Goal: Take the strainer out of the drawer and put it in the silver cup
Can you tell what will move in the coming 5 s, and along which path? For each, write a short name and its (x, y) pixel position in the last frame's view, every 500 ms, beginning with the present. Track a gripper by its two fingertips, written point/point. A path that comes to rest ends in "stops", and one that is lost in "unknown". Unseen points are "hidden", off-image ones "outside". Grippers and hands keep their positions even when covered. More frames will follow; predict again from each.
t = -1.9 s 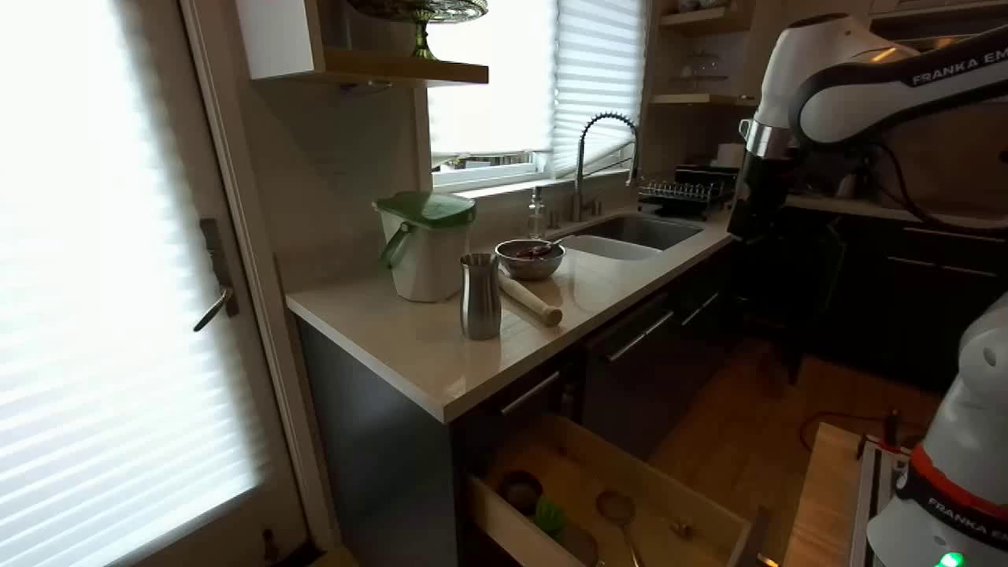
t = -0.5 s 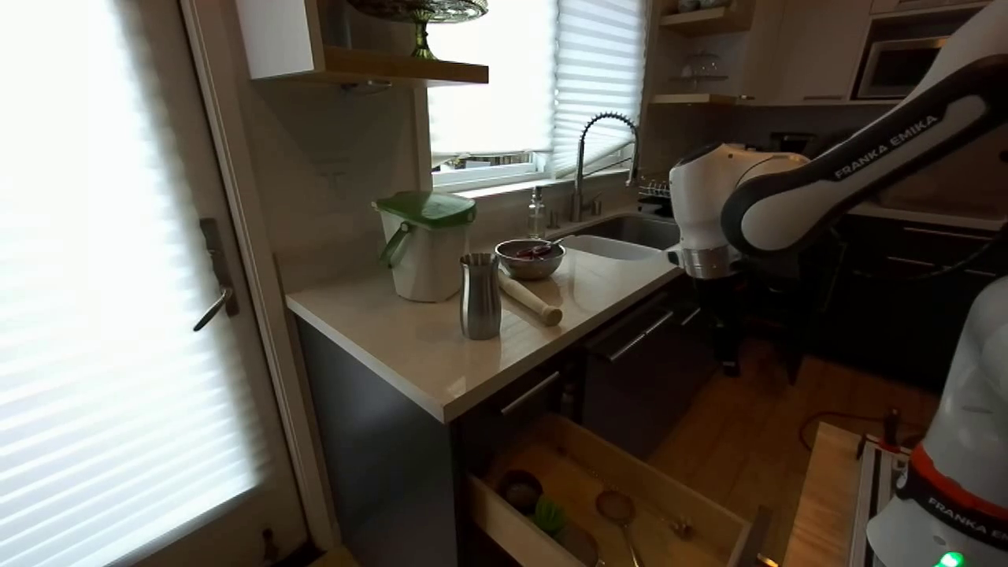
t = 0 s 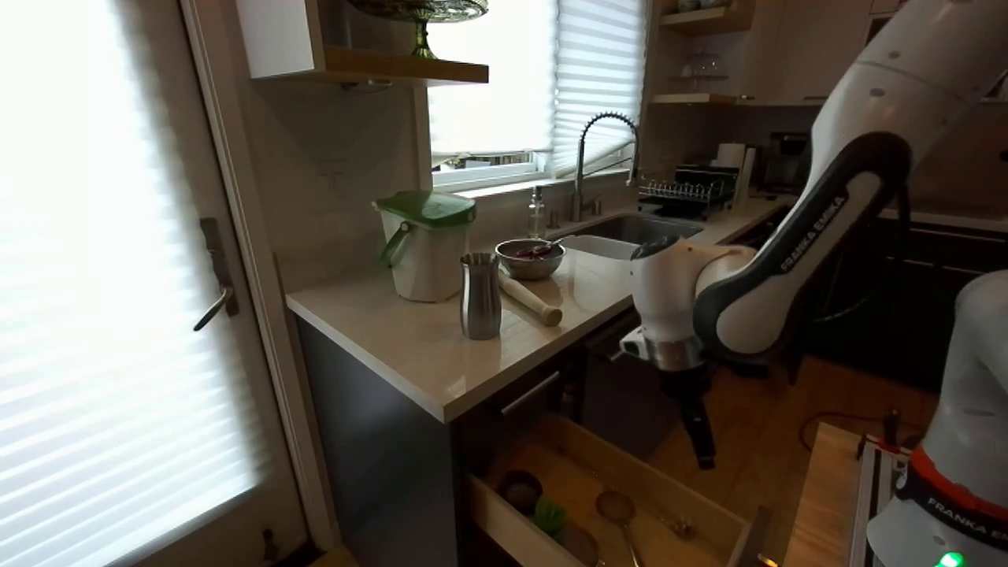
large mesh strainer: (584, 551) (584, 551) (584, 551) (584, 551) (584, 551) (587, 552) (589, 553) (591, 553) (592, 553) (592, 553) (607, 547)
gripper: (692, 426)/(706, 464) (688, 488)/(712, 531) (661, 498)/(679, 545) (643, 521)/outside (631, 551)/outside (618, 564)/outside outside (617, 540)/outside (615, 544)/outside (612, 561)/outside (619, 556)/(620, 561)

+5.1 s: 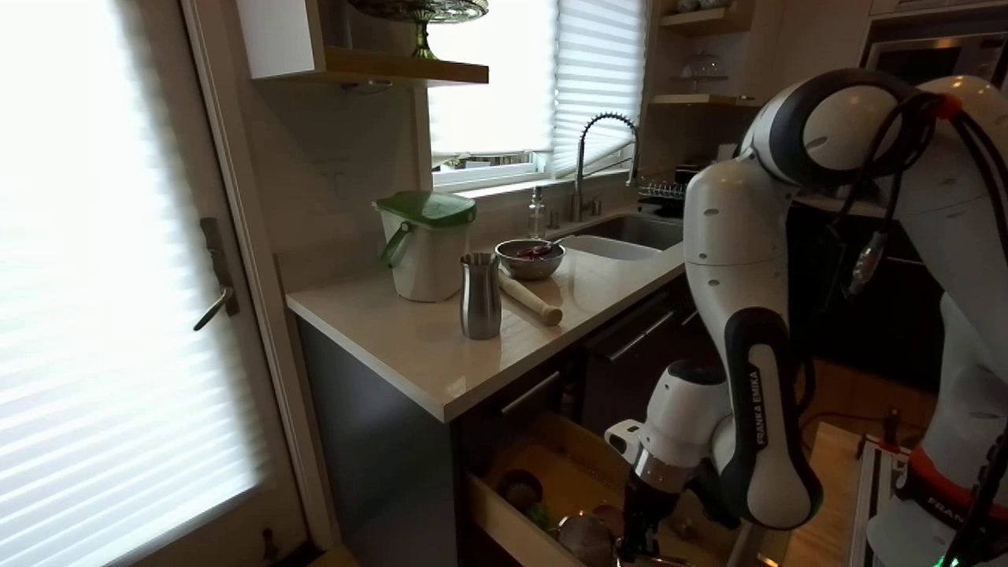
large mesh strainer: (610, 547) (619, 523) (590, 497) (538, 466) (499, 386) (497, 334) (488, 275) (474, 208) (468, 146) (467, 105) (460, 136)
gripper: (624, 555)/(625, 560) (640, 514)/(640, 516) (616, 505)/(616, 506) (569, 472)/(570, 474) (515, 398)/(515, 400) (510, 344)/(510, 345) (510, 323)/(510, 324) (483, 226)/(482, 227) (469, 189)/(468, 190) (466, 118)/(465, 119) (457, 156)/(456, 157)

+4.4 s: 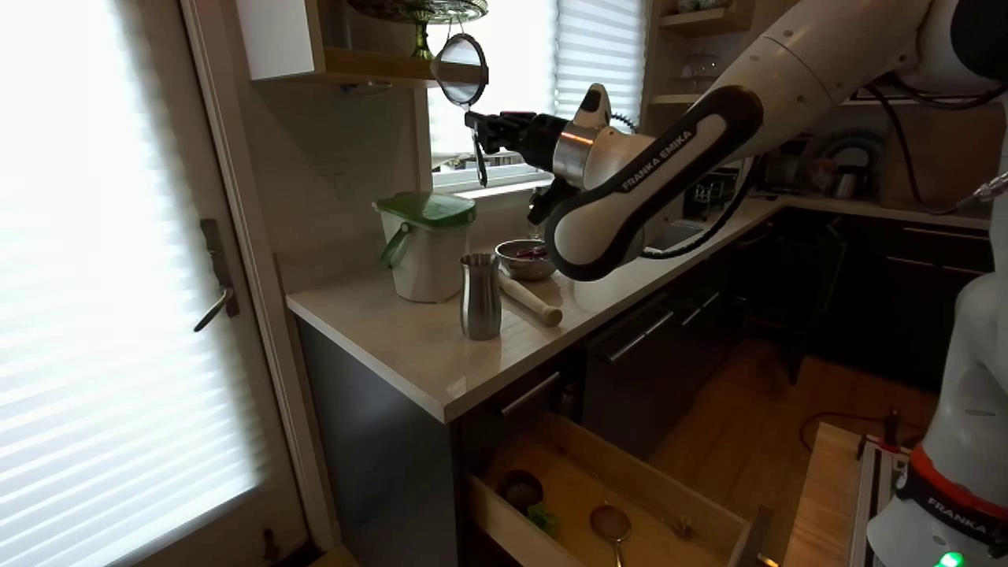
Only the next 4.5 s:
large mesh strainer: (468, 99) (462, 130) (455, 161) (451, 189) (455, 205) (464, 219) (477, 231) (493, 251) (496, 263) (493, 265)
gripper: (467, 116)/(465, 117) (459, 147)/(458, 148) (442, 191)/(441, 192) (453, 195)/(452, 196) (453, 213)/(452, 214) (475, 229)/(474, 229) (479, 259)/(478, 259) (500, 254)/(487, 263) (513, 239)/(480, 260) (520, 165)/(478, 183)

